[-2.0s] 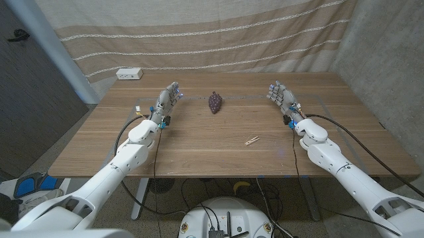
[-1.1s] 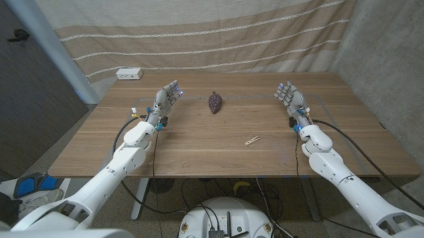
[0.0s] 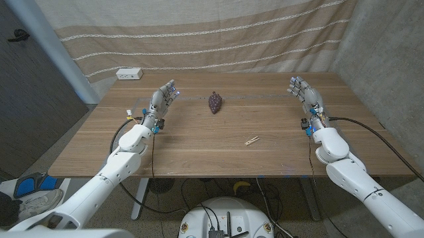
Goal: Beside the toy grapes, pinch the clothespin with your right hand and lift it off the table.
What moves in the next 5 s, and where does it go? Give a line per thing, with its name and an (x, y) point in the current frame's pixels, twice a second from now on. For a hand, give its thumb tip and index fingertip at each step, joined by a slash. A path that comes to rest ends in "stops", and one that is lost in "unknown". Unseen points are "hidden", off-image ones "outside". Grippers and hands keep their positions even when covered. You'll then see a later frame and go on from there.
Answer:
right robot hand: (303, 91)/(297, 77) (300, 89)/(293, 75) (297, 87)/(292, 73) (295, 85)/(291, 74) (292, 83)/(289, 74) (290, 82)/(288, 75) (284, 83)/(283, 77) (279, 85)/(278, 79) (274, 89)/(275, 82) (270, 93)/(272, 85) (269, 99)/(271, 91)

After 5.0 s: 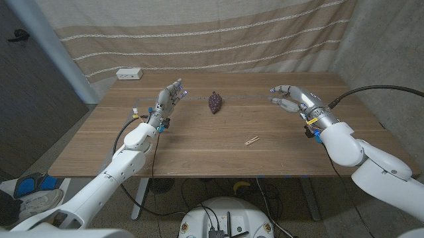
right robot hand: (269, 99)/(271, 91) (267, 106)/(269, 95) (265, 112)/(266, 98) (264, 115)/(264, 102) (263, 118)/(262, 105) (260, 120)/(260, 109) (258, 124)/(257, 113) (257, 127)/(256, 116) (255, 130)/(253, 120) (254, 133)/(252, 122) (253, 135)/(250, 124)

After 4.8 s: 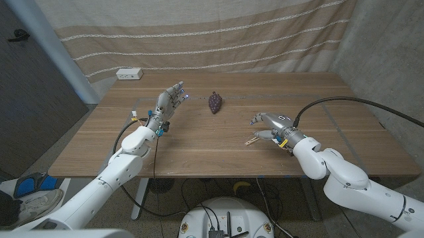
right robot hand: (254, 134)/(250, 124) (252, 136)/(250, 126) (252, 138)/(249, 128) (253, 140)/(250, 130) (254, 141)/(251, 133) (254, 142)/(252, 135) (254, 143)/(254, 136) (254, 143)/(256, 137) (257, 142)/(259, 137) stops

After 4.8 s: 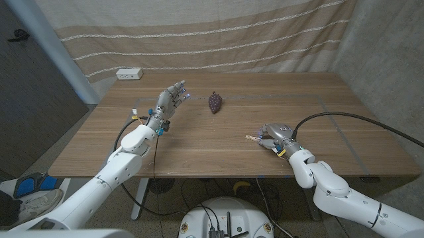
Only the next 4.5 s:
wooden clothespin: (253, 138) (253, 137) (254, 135) (254, 129) (254, 123) (253, 118) (251, 113) (251, 109) (250, 105) (248, 102)
right robot hand: (258, 142)/(260, 137) (258, 142)/(260, 136) (258, 139)/(260, 134) (259, 134)/(260, 129) (260, 128)/(261, 124) (259, 123)/(260, 119) (258, 119)/(260, 115) (257, 114)/(259, 110) (256, 111)/(258, 107) (255, 108)/(257, 104)

